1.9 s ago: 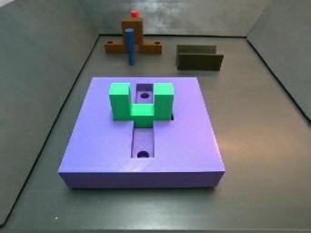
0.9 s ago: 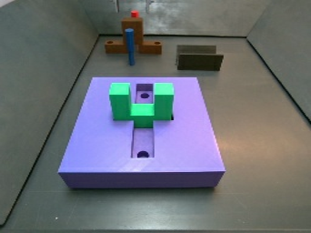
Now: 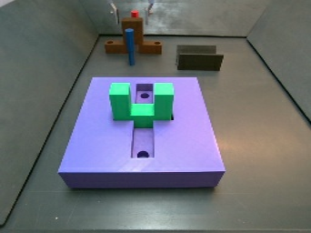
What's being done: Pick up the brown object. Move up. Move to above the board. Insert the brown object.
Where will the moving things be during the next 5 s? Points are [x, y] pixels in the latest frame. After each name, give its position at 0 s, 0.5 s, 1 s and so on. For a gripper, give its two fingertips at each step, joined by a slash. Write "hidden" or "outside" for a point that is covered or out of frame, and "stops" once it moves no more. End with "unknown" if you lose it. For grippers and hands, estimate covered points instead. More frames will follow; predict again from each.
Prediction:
brown T-shaped block: [133, 38] [133, 38] [133, 37] [134, 38] [132, 38] [132, 25] hidden hidden hidden hidden [149, 1]
gripper: [146, 22]/[118, 23] [146, 30]/[119, 31] [139, 30]/[127, 30] [139, 31]/[127, 31] [138, 31]/[126, 31] [137, 18]/[125, 19] outside outside outside outside outside

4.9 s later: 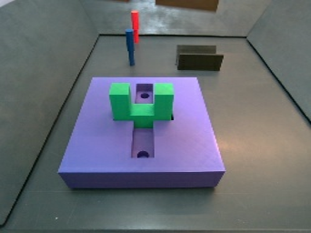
brown T-shaped block: [151, 0] [145, 7] [142, 28] [141, 47] [141, 67] [139, 77] [135, 79] [137, 84] [139, 91] [141, 97] [141, 103]
gripper: outside outside [147, 6]/outside [142, 25]/[134, 16] [139, 48]/[139, 37] [137, 60]/[140, 48] [135, 63]/[138, 51] [135, 69]/[139, 57] [137, 77]/[140, 65] [143, 79]/[144, 67] [141, 85]/[141, 71]

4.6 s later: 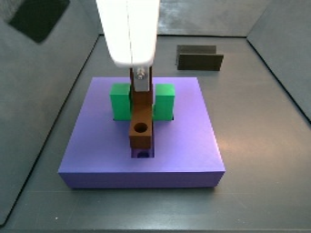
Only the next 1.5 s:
brown T-shaped block: [141, 99] [140, 104] [141, 108] [143, 110]
gripper: [142, 82]/[143, 69] [139, 87]/[140, 73] [139, 91]/[140, 77] [142, 91]/[142, 78]

